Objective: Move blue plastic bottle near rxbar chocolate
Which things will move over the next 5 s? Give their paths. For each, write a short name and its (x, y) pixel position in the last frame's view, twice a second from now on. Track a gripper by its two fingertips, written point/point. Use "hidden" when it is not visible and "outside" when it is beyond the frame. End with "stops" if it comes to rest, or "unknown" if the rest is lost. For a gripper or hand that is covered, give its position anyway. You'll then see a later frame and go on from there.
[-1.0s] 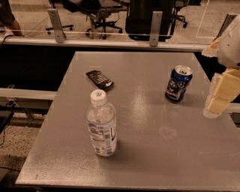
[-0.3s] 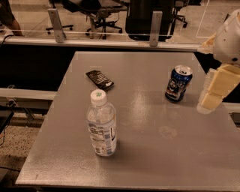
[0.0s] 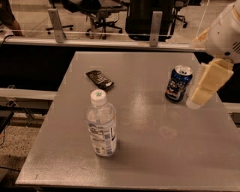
clear plastic water bottle: (102, 124) (102, 124) (102, 124) (102, 124) (102, 124) (102, 124) (102, 124) (103, 120) (105, 109) (110, 87) (111, 71)
robot gripper: (192, 105)/(191, 45) (169, 111)/(167, 50) (145, 127)/(142, 63) (127, 141)/(124, 72) (113, 150)/(110, 79) (108, 151)/(107, 84) (103, 151)/(105, 89) (99, 130)/(105, 97) (100, 116)/(106, 89) (105, 93)/(111, 70) (108, 74)/(114, 56)

